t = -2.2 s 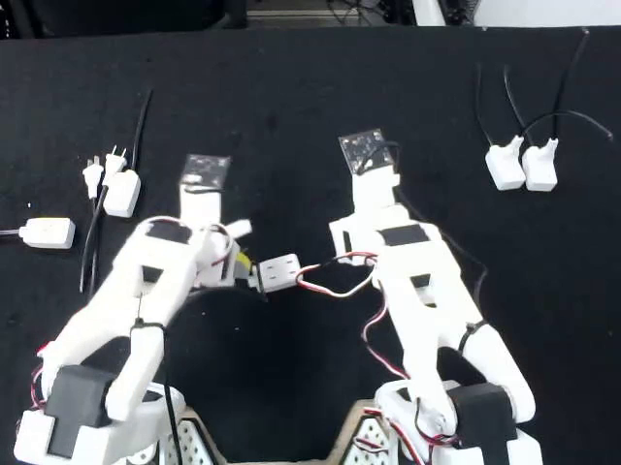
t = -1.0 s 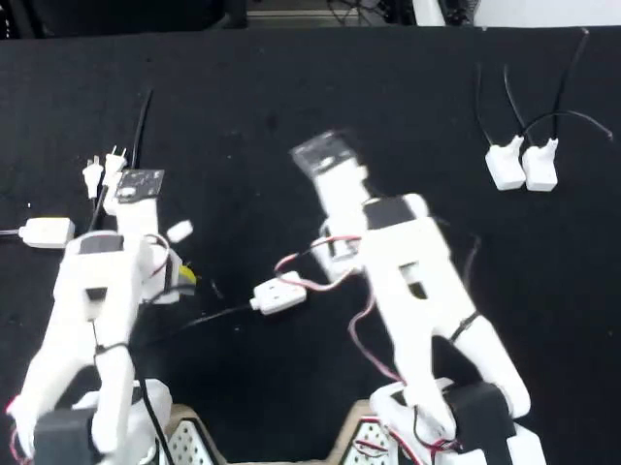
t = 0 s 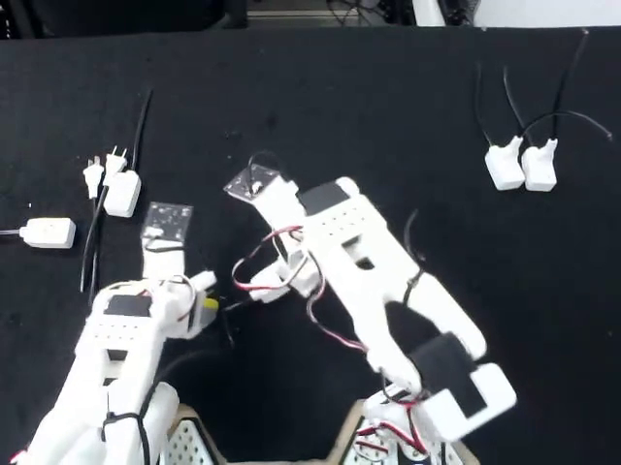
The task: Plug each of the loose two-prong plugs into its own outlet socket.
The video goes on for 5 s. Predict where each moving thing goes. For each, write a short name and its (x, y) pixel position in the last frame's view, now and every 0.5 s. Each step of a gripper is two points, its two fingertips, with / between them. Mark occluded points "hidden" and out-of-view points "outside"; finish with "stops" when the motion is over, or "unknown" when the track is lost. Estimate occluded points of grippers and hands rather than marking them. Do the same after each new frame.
right gripper: (307, 287)/(321, 273) (299, 276)/(314, 263) (292, 266)/(307, 253) (290, 263)/(305, 250) (290, 262)/(305, 250) (289, 262)/(305, 249) (289, 262)/(305, 249) (289, 262)/(305, 249) (288, 262)/(304, 250) (284, 265)/(299, 252) (279, 269)/(294, 255)

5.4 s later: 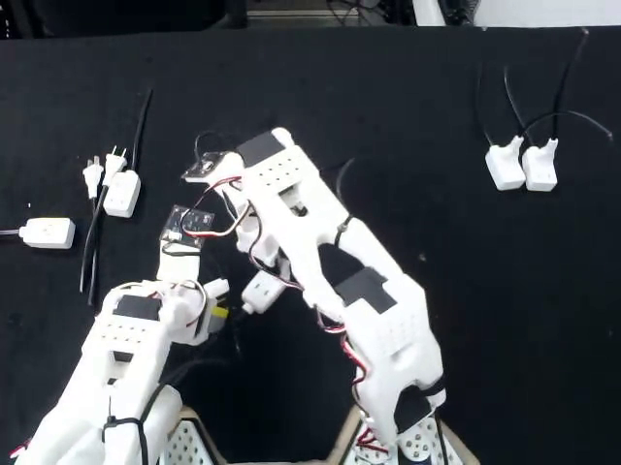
white outlet socket with black cord: (264, 289) (264, 288) (271, 282) (288, 281) (289, 283) (289, 281) (291, 279) (294, 274) (302, 243) (365, 189) (430, 151)
white two-prong plug with black cord: (282, 264) (282, 263) (289, 258) (306, 258) (308, 261) hidden hidden hidden hidden (378, 218) (417, 176)
left gripper: (220, 328)/(213, 331) (220, 328)/(213, 331) (220, 328)/(213, 331) (207, 316)/(199, 320) (199, 296)/(191, 300) (199, 288)/(192, 292) stops
right gripper: (276, 271)/(290, 258) (276, 270)/(290, 257) (282, 265)/(297, 252) (298, 264)/(314, 252) (300, 268)/(316, 254) (287, 272)/(312, 251) (285, 282)/(304, 254) (297, 291)/(295, 260) (306, 259)/(310, 230) (367, 204)/(385, 181) (422, 164)/(453, 153)

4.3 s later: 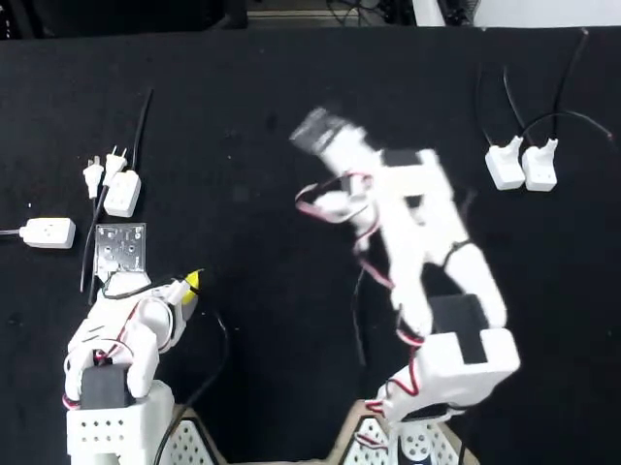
white outlet socket with black cord: (339, 204) (404, 166) (433, 152) (438, 152) (444, 155) (460, 162) (472, 169) (478, 171) (480, 172) hidden (481, 172)
white two-prong plug with black cord: (362, 234) (401, 193) (421, 176) (428, 175) (434, 175) (445, 181) (455, 187) (460, 188) (463, 189) hidden (465, 190)
right gripper: (344, 220)/(358, 193) (400, 180)/(426, 164) (424, 163)/(455, 154) (427, 162)/(458, 154) (432, 163)/(463, 156) (446, 168)/(477, 161) (458, 171)/(490, 165) (462, 166)/(497, 165) (463, 156)/(502, 160) (427, 172)/(467, 173) (357, 224)/(393, 221)

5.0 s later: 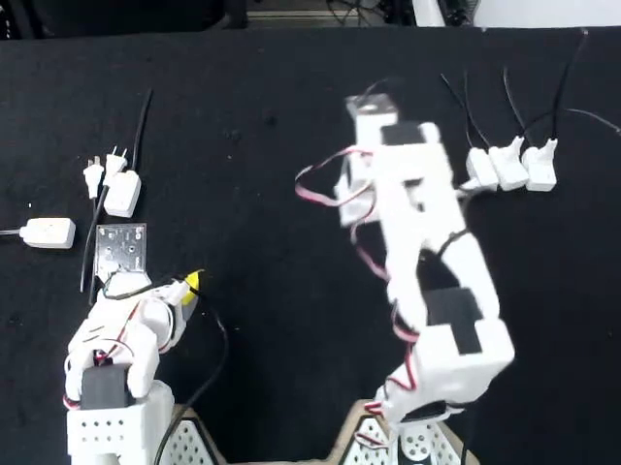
left gripper: (199, 287)/(191, 291) (200, 289)/(192, 293) (200, 289)/(192, 293) (193, 288)/(185, 292) (136, 273)/(127, 277) (85, 264)/(74, 270) (63, 250)/(43, 262) (82, 235)/(39, 264) (75, 222)/(37, 264) (69, 211)/(35, 262) (64, 217)/(33, 259)
right gripper: (357, 224)/(393, 221) (350, 255)/(381, 249) (356, 267)/(381, 261) (357, 285)/(379, 279) stops

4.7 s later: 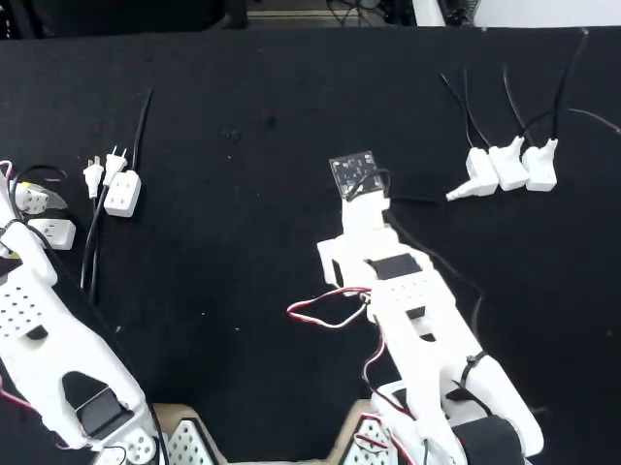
white outlet socket with black cord: (49, 233) (46, 241) (42, 246) (104, 246) (191, 269) (202, 281) (180, 285) (174, 284) stops
left gripper: (68, 206)/(33, 260) (61, 223)/(34, 259) (57, 235)/(31, 259) (126, 236)/(90, 251) (216, 264)/(176, 269) (226, 274)/(187, 277) (203, 277)/(164, 279) (163, 263)/(126, 267) (164, 277)/(132, 277) (162, 283)/(132, 282) (154, 277)/(123, 279)
right gripper: (357, 286)/(379, 280) (357, 286)/(379, 280) (357, 286)/(379, 280) (369, 280)/(392, 277) (379, 277)/(401, 275) stops

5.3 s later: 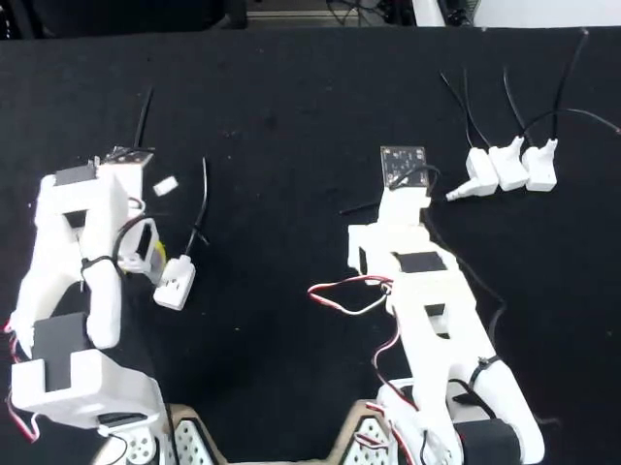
white outlet socket with black cord: (175, 284) (183, 284) (194, 284) (200, 283) (201, 283) (205, 283) (215, 283) (233, 283) (249, 282) (263, 283) (268, 283)
left gripper: (161, 285)/(131, 284) (188, 278)/(160, 277) (207, 290)/(177, 285) (215, 287)/(187, 282) (204, 268)/(183, 267) (185, 268)/(170, 270) (200, 283)/(189, 285) (223, 296)/(214, 298) (234, 297)/(227, 299) (249, 270)/(241, 273) (250, 239)/(242, 243)
right gripper: (380, 276)/(403, 275) (380, 276)/(403, 275) (380, 276)/(403, 275) (380, 276)/(403, 275) (380, 276)/(403, 275) (380, 276)/(403, 275) (380, 276)/(403, 275) (385, 275)/(407, 275) (396, 274)/(418, 275) stops

